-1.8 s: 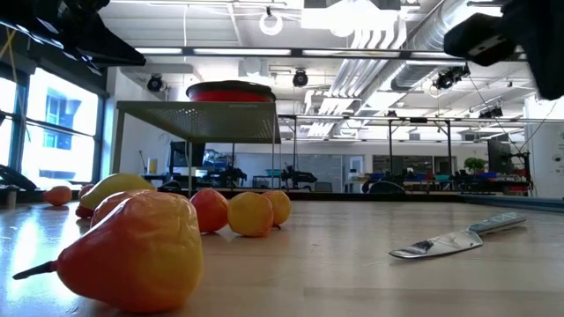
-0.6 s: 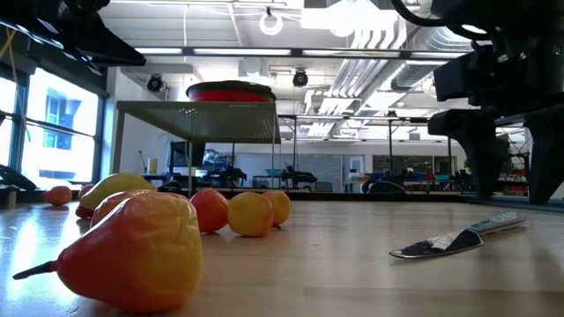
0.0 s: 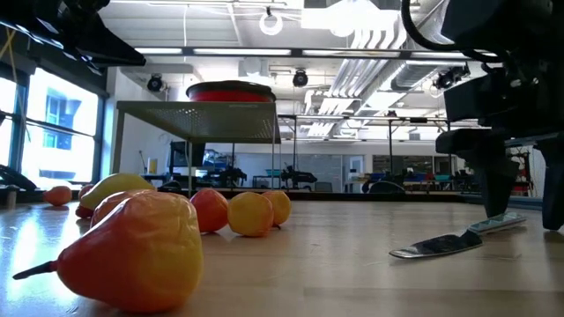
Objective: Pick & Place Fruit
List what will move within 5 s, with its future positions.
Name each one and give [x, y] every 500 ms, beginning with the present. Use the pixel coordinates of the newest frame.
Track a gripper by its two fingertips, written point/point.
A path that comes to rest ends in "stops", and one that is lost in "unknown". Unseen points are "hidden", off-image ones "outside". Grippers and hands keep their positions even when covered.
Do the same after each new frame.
silver table knife: [460, 236] [459, 236] [430, 227] [418, 211] [413, 148] [322, 47] [284, 26] [245, 21] [228, 49] [211, 78] [201, 95]
robot's left gripper: [146, 63]/[144, 60] [146, 63]/[144, 60] [146, 63]/[144, 60] [146, 63]/[144, 60] [146, 64]/[144, 61] [141, 72]/[139, 69] [140, 74]/[138, 72] [139, 74]/[136, 70] [132, 68]/[128, 63] stops
robot's right gripper: [546, 228]/[495, 220] [536, 228]/[498, 222] [523, 226]/[506, 223] [532, 227]/[522, 225] [512, 169]/[503, 169] [398, 91]/[395, 91] [339, 57]/[339, 56] [294, 59]/[295, 58] [274, 87]/[275, 86] [267, 101]/[267, 99] [265, 116]/[265, 114]

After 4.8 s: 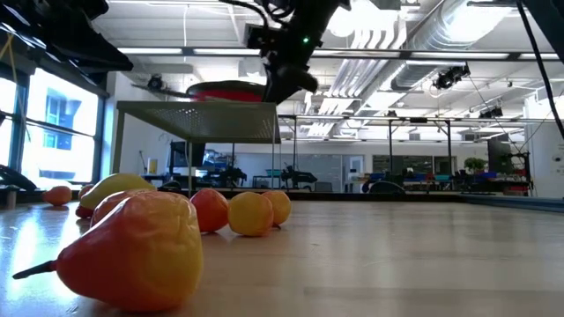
robot's left gripper: [132, 68]/[128, 63] [132, 68]/[128, 63] [132, 68]/[128, 63] [132, 68]/[128, 63] [132, 68]/[128, 63] [137, 43]/[132, 38] [115, 0]/outside [119, 3]/outside [119, 6]/outside [117, 14]/[107, 6] [116, 16]/[107, 7]
robot's right gripper: [268, 111]/[267, 109] [266, 116]/[266, 113] [270, 95]/[269, 88] [269, 27]/[267, 31] [273, 21]/[271, 26] [287, 32]/[286, 39] [313, 42]/[312, 46] [318, 68]/[318, 68] [323, 50]/[323, 50] [353, 34]/[353, 34] [360, 24]/[360, 24]

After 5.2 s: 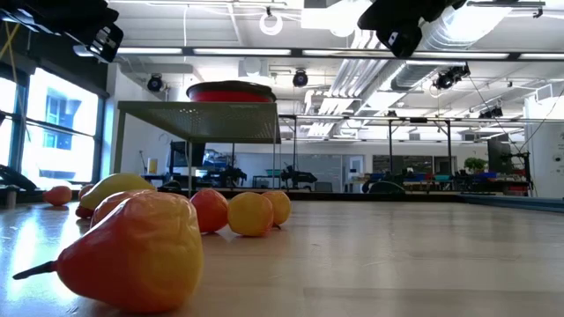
robot's left gripper: [116, 16]/[107, 7] [117, 20]/[108, 11] [118, 44]/[111, 37] [124, 48]/[118, 42] [131, 55]/[126, 50] [129, 60]/[124, 54] [129, 60]/[124, 54] [134, 64]/[130, 59] stops
robot's right gripper: [360, 24]/[360, 25] [362, 29]/[362, 30] [449, 90]/[449, 90] outside outside outside outside outside outside outside outside

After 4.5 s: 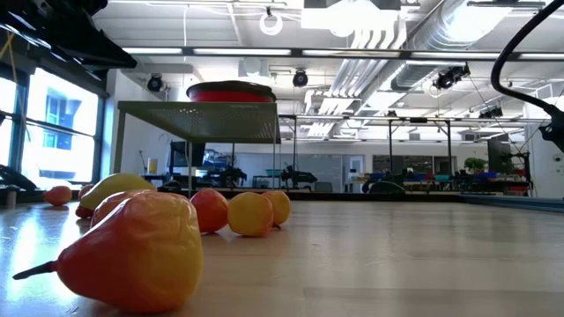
red strawberry: hidden hidden hidden hidden hidden hidden [449, 172] [315, 101] [298, 58] [262, 47] hidden
robot's left gripper: [136, 65]/[132, 61] [136, 65]/[132, 61] [136, 65]/[132, 61] [136, 65]/[132, 61] [135, 68]/[131, 64] [146, 44]/[142, 39] [149, 33]/[146, 28] stops
robot's right gripper: outside outside outside outside outside outside [416, 176]/[422, 185] [308, 97]/[311, 107] [292, 52]/[297, 59] [259, 44]/[264, 49] [231, 55]/[237, 57]

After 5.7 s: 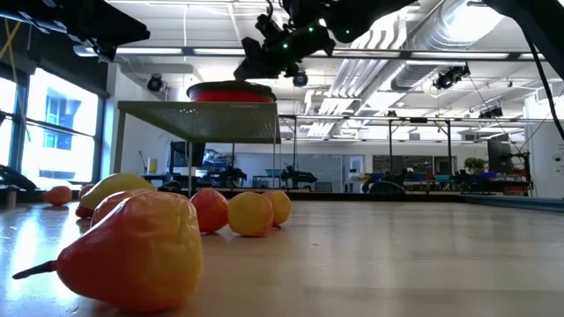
robot's left gripper: [151, 36]/[148, 31] [151, 36]/[148, 31] [151, 36]/[148, 31] [151, 36]/[148, 31] [151, 36]/[148, 31] [151, 36]/[148, 31] [154, 42]/[152, 38] [154, 48]/[154, 46] stops
robot's right gripper: [236, 72]/[245, 75] [244, 68]/[256, 68] [264, 60]/[269, 61] [279, 74]/[279, 75] [362, 70]/[362, 71] [470, 107]/[471, 108] [550, 115]/[551, 115] outside outside outside outside

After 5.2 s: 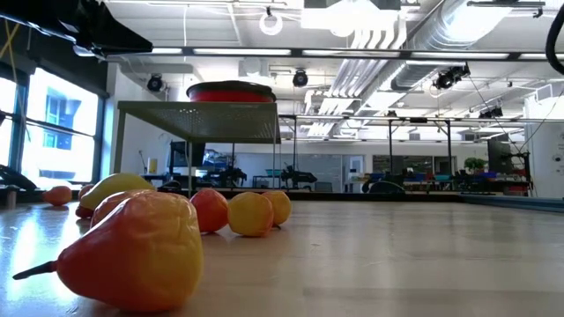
red strawberry: hidden hidden hidden hidden hidden hidden hidden hidden hidden [457, 133] [363, 85]
robot's right gripper: outside outside outside outside outside outside outside outside outside [428, 135]/[440, 147] [339, 78]/[345, 87]

